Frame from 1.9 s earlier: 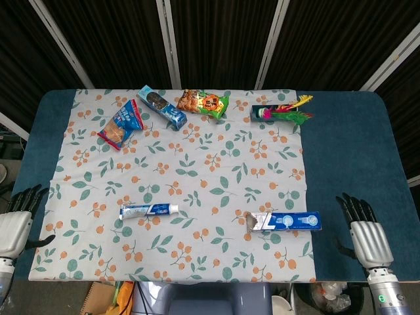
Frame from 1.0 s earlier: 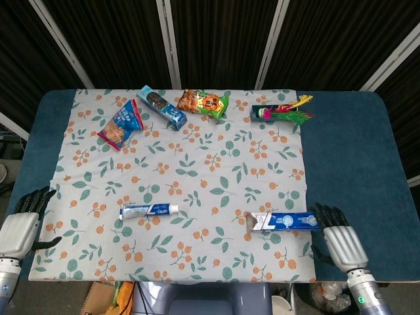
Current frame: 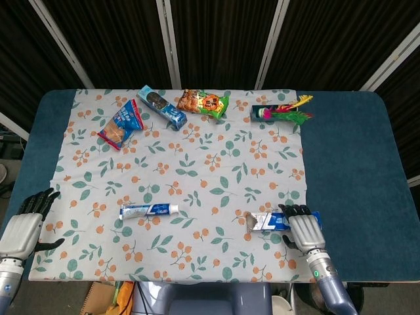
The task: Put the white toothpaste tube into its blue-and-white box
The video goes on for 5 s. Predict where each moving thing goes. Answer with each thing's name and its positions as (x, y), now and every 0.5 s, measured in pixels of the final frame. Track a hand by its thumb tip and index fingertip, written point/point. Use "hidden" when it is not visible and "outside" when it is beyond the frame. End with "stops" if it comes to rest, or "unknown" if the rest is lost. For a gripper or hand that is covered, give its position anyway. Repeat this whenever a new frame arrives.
white and blue toothpaste tube: (149, 211) (149, 211) (149, 211) (149, 211) (149, 211) (149, 213) (148, 211) (152, 186) (169, 166) (175, 154) (182, 166)
blue-and-white toothpaste box: (284, 222) (282, 224) (285, 220) (289, 217) (291, 215) (291, 215) (292, 214) (288, 208) (278, 202) (267, 205) (265, 207)
left robot hand: (64, 240)/(60, 192) (66, 240)/(62, 192) (81, 229)/(85, 188) (129, 224)/(138, 196) (142, 221)/(148, 200) (138, 222)/(142, 207) (136, 221)/(141, 205) (138, 194)/(147, 177) (152, 171)/(166, 155) (158, 157)/(174, 142) (164, 168)/(182, 154)
right robot hand: (283, 236)/(279, 205) (282, 234)/(282, 215) (286, 230)/(287, 211) (290, 226)/(293, 207) (292, 224)/(295, 205) (292, 224)/(296, 205) (293, 224)/(296, 204) (289, 219)/(293, 198) (279, 212)/(284, 192) (268, 216)/(272, 195) (266, 218)/(269, 196)

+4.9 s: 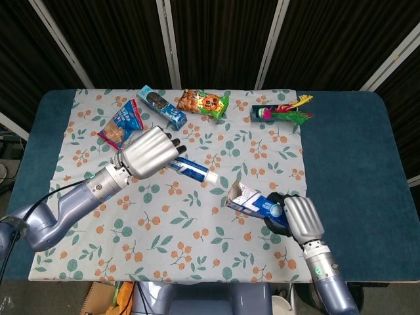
white and blue toothpaste tube: (180, 165) (188, 173) (195, 173) (204, 173) (211, 175) (214, 177) (220, 176) (228, 167) (244, 152) (270, 138) (323, 127)
blue-and-white toothpaste box: (264, 207) (268, 205) (270, 207) (271, 209) (271, 209) (270, 206) (264, 202) (260, 195) (267, 187) (279, 178) (311, 170)
left robot hand: (163, 167)/(180, 152) (171, 173)/(188, 161) (178, 174)/(196, 161) (187, 175)/(205, 162) (195, 176)/(212, 163) (198, 177)/(215, 165) (205, 175)/(222, 164) (217, 166)/(238, 159) (237, 153)/(263, 152) (240, 145)/(264, 135) (177, 152)/(197, 130)
right robot hand: (265, 219)/(268, 197) (269, 216)/(273, 195) (271, 218)/(275, 197) (271, 221)/(276, 199) (272, 221)/(275, 199) (271, 218)/(275, 196) (264, 212)/(269, 191) (257, 202)/(266, 181) (261, 191)/(276, 171) (274, 183)/(292, 167) (305, 176)/(327, 166)

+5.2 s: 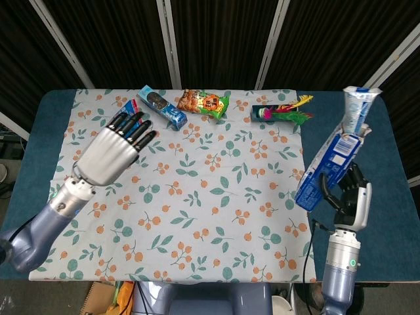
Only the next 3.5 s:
white and blue toothpaste tube: (351, 123) (379, 148) (369, 155) hidden hidden hidden hidden hidden
blue-and-white toothpaste box: (330, 167) (345, 180) (339, 176) (328, 183) (299, 199) (270, 225) (261, 227) (261, 227)
left robot hand: (138, 157)/(156, 133) (72, 204)/(75, 176) (63, 216)/(63, 186) (65, 217)/(65, 187) (66, 217)/(66, 187) (66, 217)/(66, 187) (66, 217)/(66, 186) (65, 219)/(64, 182)
right robot hand: (322, 174)/(346, 166) (334, 188)/(360, 188) (327, 186)/(352, 188) (319, 185)/(348, 192) (291, 203)/(313, 195) (265, 228)/(270, 203) (262, 231)/(260, 196) (289, 227)/(287, 192)

